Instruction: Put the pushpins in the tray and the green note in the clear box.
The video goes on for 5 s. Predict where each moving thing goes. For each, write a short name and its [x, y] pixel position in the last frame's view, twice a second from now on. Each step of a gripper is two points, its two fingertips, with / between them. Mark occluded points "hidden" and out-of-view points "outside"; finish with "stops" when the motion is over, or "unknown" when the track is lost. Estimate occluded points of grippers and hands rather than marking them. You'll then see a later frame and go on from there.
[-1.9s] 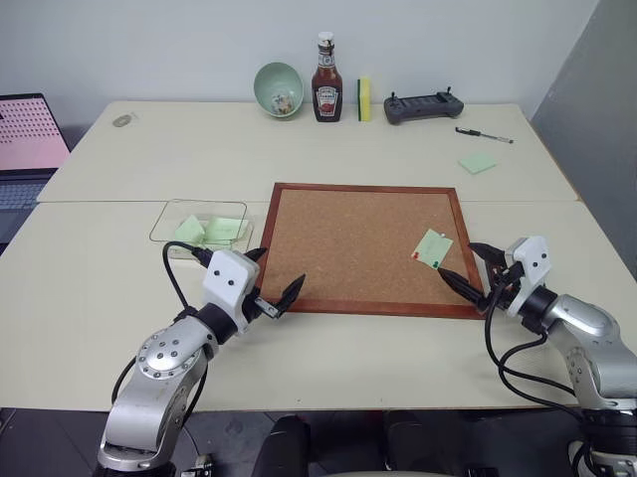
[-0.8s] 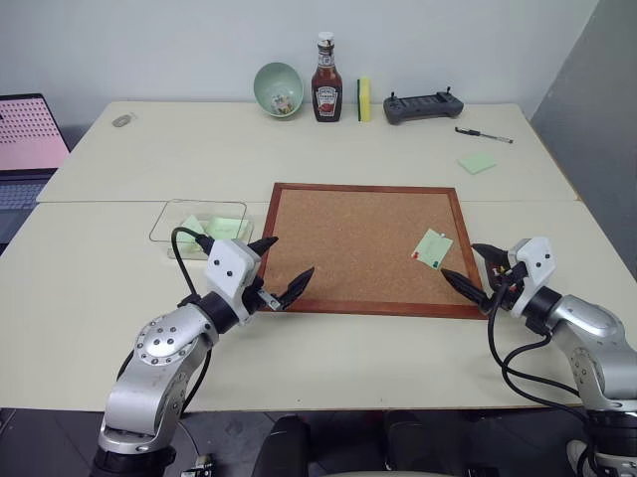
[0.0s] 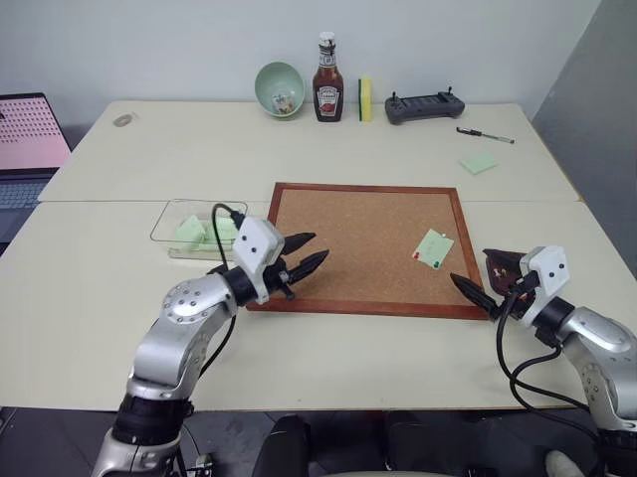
left gripper: [317, 235]/[329, 250] [362, 246]/[364, 249] [378, 257]/[380, 260] [377, 261]/[378, 264] [378, 265]/[379, 268] [378, 266]/[380, 269] [379, 267]/[381, 270] [380, 268]/[381, 271] stops
right gripper: [450, 273]/[483, 250] [448, 273]/[482, 250] [435, 259]/[469, 238] [432, 244]/[466, 227] [435, 239]/[458, 227] [437, 235]/[446, 231] [439, 236]/[443, 233] [443, 229]/[446, 226] [450, 214]/[452, 211] [486, 232]/[488, 228] [506, 262]/[511, 256]

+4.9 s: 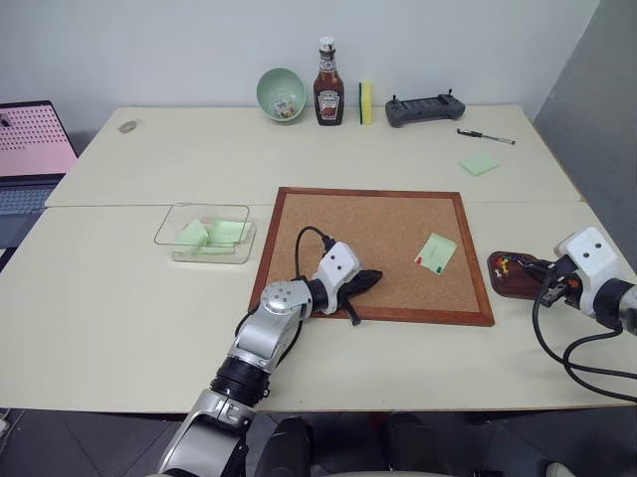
green pushpin: [439, 269] [439, 269] [439, 269] [440, 270] [440, 271] [441, 271] [443, 264] [475, 258] [508, 259] stops
right gripper: [506, 258]/[508, 255] [509, 275]/[525, 257] [505, 281]/[526, 253] [455, 280]/[478, 252] [429, 277]/[446, 258] [436, 274]/[442, 266] [439, 265]/[441, 262] [472, 258]/[474, 255] [509, 267]/[516, 260] [499, 280]/[513, 263] [449, 275]/[464, 253]

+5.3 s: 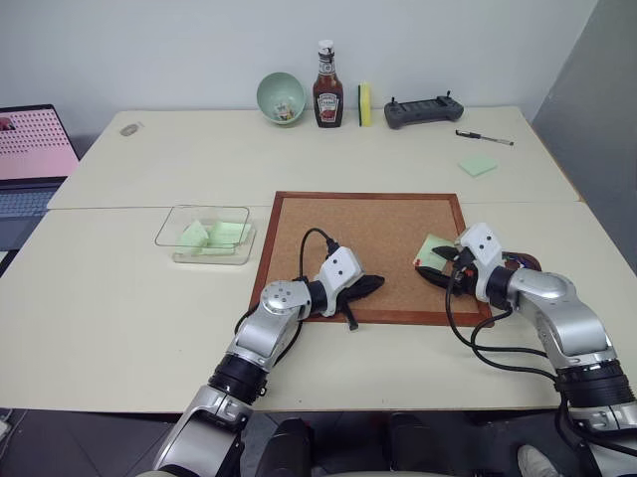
green sticky note: [434, 254] [434, 254] [432, 253] [424, 241] [420, 242] [415, 240] [405, 238] [402, 238] [401, 237] [399, 235] [394, 228]
red pushpin: [417, 262] [417, 262] [416, 261] [412, 249] [408, 256] [403, 259] [394, 259] [392, 259] [389, 259] [388, 256] [395, 243]
left gripper: [383, 277]/[385, 280] [382, 276]/[384, 279] [381, 276]/[383, 279] [380, 274]/[381, 277] [363, 253]/[375, 264] [373, 239]/[396, 251] [390, 240]/[412, 245] [406, 236]/[418, 238] [411, 235]/[415, 235] [407, 234]/[410, 235] [402, 228]/[405, 229]
right gripper: [415, 268]/[431, 249] [413, 263]/[418, 256] [413, 262]/[415, 258] [408, 250]/[410, 246] [404, 258]/[406, 253] [399, 261]/[401, 256] [391, 262]/[392, 256] [388, 262]/[389, 257] [385, 262]/[386, 257] [384, 259]/[386, 253] [391, 245]/[394, 240]

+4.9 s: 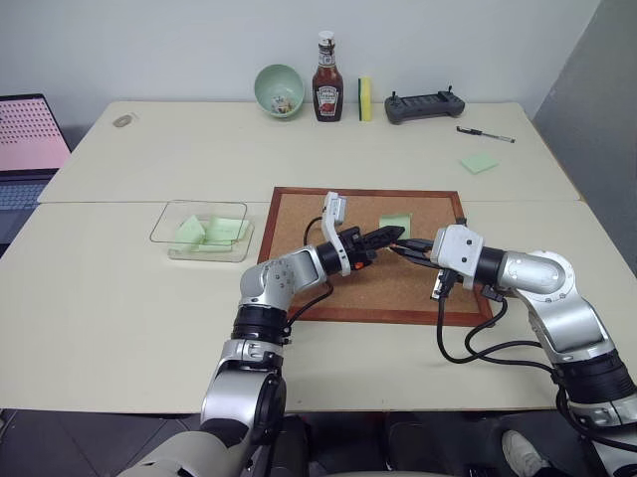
green sticky note: [394, 230] [392, 224] [392, 224] [394, 226] [399, 229] [400, 234] [405, 241] [403, 237] [360, 215] [221, 197] [223, 228]
red pushpin: [393, 245] [400, 234] [407, 234] [413, 228] [435, 218] [488, 238] [532, 272] [524, 274] hidden hidden hidden
left gripper: [403, 229]/[405, 230] [400, 225]/[403, 227] [399, 223]/[402, 225] [399, 221]/[401, 223] [398, 221]/[400, 223] [399, 226]/[401, 228] [404, 234]/[406, 236] [402, 229]/[405, 231] [357, 206]/[360, 208] [211, 183]/[216, 185] [189, 197]/[204, 199]
right gripper: [389, 247]/[392, 242] [396, 236]/[399, 231] [403, 235]/[406, 230] [409, 229]/[412, 224] [431, 219]/[434, 215] [484, 238]/[487, 233] [527, 274]/[531, 268] [514, 274]/[524, 258] [465, 260]/[484, 228] [355, 251]/[365, 215] [333, 263]/[341, 228]

